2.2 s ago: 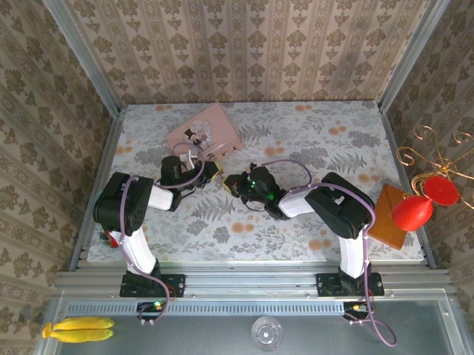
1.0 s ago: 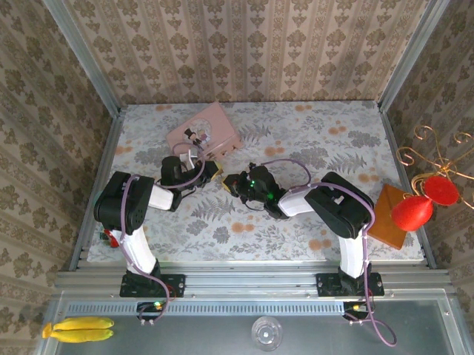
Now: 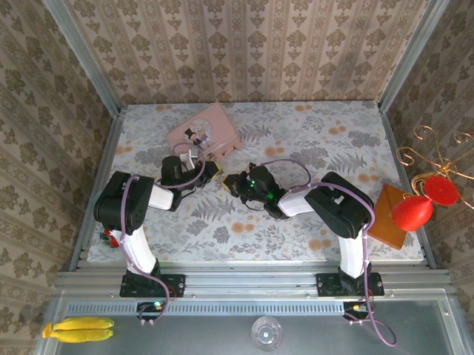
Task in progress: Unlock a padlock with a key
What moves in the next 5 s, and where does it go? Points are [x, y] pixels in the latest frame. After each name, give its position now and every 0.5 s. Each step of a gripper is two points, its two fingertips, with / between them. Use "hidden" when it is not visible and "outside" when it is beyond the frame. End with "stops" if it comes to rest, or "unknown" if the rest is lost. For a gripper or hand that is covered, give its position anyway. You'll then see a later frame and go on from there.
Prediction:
pink tin box: [204, 135] [204, 135] [204, 135] [204, 135] [204, 135] [208, 140] [211, 149] [212, 157] [214, 168] [216, 170] [217, 171]
brass padlock: [218, 171] [219, 171] [219, 170] [219, 170] [219, 170] [219, 173] [219, 183] [217, 192] [219, 203] [222, 205] [224, 206]
small metal key: [224, 180] [224, 179] [224, 178] [224, 178] [223, 177] [223, 181] [222, 193] [221, 205] [222, 212] [224, 214] [226, 214]
robot's left gripper: [222, 166]/[223, 165] [222, 167]/[223, 165] [223, 167]/[223, 166] [222, 166]/[223, 165] [221, 165]/[222, 164] [221, 171]/[222, 169] [221, 180]/[222, 178] [219, 186]/[221, 185] [217, 200]/[219, 199] [219, 202]/[221, 201] [222, 204]/[224, 203]
robot's right gripper: [223, 178]/[223, 178] [223, 176]/[223, 176] [223, 174]/[223, 175] [222, 173]/[222, 174] [221, 172]/[222, 173] [229, 165]/[234, 170] [221, 191]/[231, 188] [224, 211]/[234, 202] [220, 212]/[227, 204] [223, 217]/[228, 211] [224, 216]/[228, 212]

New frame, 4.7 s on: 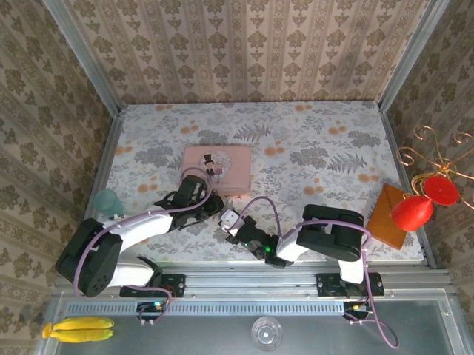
brass padlock: [223, 206] [224, 205] [226, 205] [228, 204] [230, 203] [232, 201] [233, 200] [233, 200] [233, 201] [232, 197] [227, 193]
small metal key: [225, 214] [226, 214] [228, 213] [231, 212] [234, 212] [238, 210] [239, 209] [240, 209] [239, 211] hidden hidden
robot's left gripper: [221, 203]/[223, 202] [223, 205]/[225, 203] [226, 204]/[228, 202] [230, 197]/[231, 195] [231, 200]/[233, 199] [231, 200]/[235, 197] [227, 199]/[234, 194] [226, 200]/[234, 194] [218, 197]/[226, 192] [202, 184]/[216, 184] [186, 189]/[203, 188]
robot's right gripper: [223, 216]/[227, 211] [224, 216]/[228, 212] [226, 213]/[228, 211] [232, 205]/[233, 204] [234, 208]/[234, 208] [237, 207]/[237, 207] [243, 207]/[243, 207] [242, 207]/[245, 208] [240, 203]/[249, 204] [236, 192]/[246, 192] [227, 190]/[236, 189]

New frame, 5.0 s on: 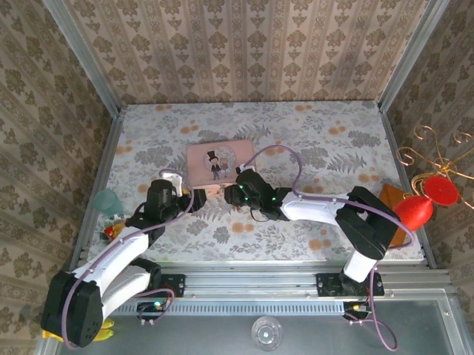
pink tin box: [221, 167] [221, 167] [221, 167] [221, 167] [222, 167] [222, 167] [224, 167] [227, 166] [229, 164] stops
brass padlock: [227, 193] [228, 194] [228, 195] [227, 197] [227, 198] [228, 198] [230, 199] [236, 196] [241, 192] [243, 189] [245, 185]
robot's left gripper: [187, 190]/[203, 189] [182, 186]/[198, 184] [183, 185]/[198, 182] [183, 184]/[197, 181] [182, 187]/[197, 183] [176, 187]/[192, 181] [184, 182]/[200, 175] [195, 185]/[211, 179] [198, 187]/[213, 180] [203, 187]/[218, 181] [206, 187]/[221, 181]
robot's right gripper: [227, 189]/[236, 188] [229, 194]/[235, 193] [227, 193]/[232, 192] [228, 195]/[233, 194] [229, 194]/[230, 194] [230, 195]/[230, 195] [234, 196]/[234, 196] [239, 193]/[240, 193] [242, 189]/[243, 189] [244, 186]/[245, 187] [247, 183]/[247, 183]

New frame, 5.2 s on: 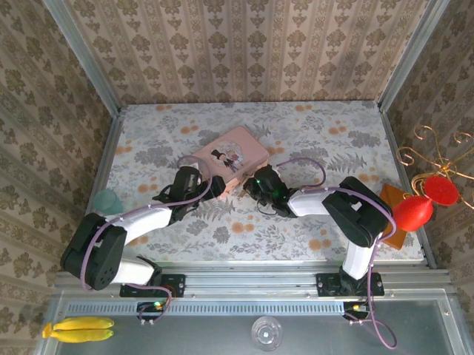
brass padlock: [245, 184] [250, 179] [250, 179] [258, 175] [258, 191] [258, 207] [263, 222] [267, 231] stops
robot's left gripper: [206, 187]/[222, 181] [208, 186]/[223, 180] [208, 186]/[223, 180] [206, 186]/[223, 181] [195, 186]/[213, 184] [189, 187]/[208, 188] [189, 185]/[209, 186] [188, 185]/[209, 186] [188, 185]/[208, 186] [187, 185]/[207, 186] [168, 179]/[191, 176]
robot's right gripper: [247, 182]/[247, 182] [252, 175]/[252, 175] [254, 173]/[254, 174] [261, 168]/[262, 168] [257, 176]/[257, 177] [256, 195]/[257, 195] [269, 215]/[270, 214] [270, 225]/[271, 224] [268, 227]/[269, 227] [263, 227]/[273, 221] [257, 192]/[277, 180]

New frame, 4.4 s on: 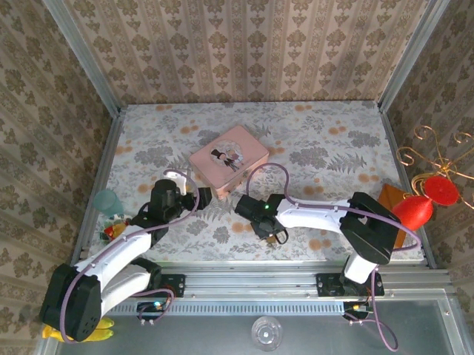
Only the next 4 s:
robot's left gripper: [188, 185]/[208, 186] [177, 183]/[199, 183] [153, 173]/[179, 166] [130, 178]/[156, 168] [137, 176]/[164, 173] [144, 166]/[171, 166] [142, 169]/[168, 168] [138, 168]/[164, 166] [138, 168]/[164, 166]
robot's right gripper: [264, 228]/[272, 224] [260, 207]/[274, 198] [270, 170]/[298, 161] [290, 170]/[317, 161] [310, 170]/[337, 165] [310, 168]/[338, 164] [311, 163]/[338, 160] [315, 164]/[342, 162] [319, 160]/[346, 161]

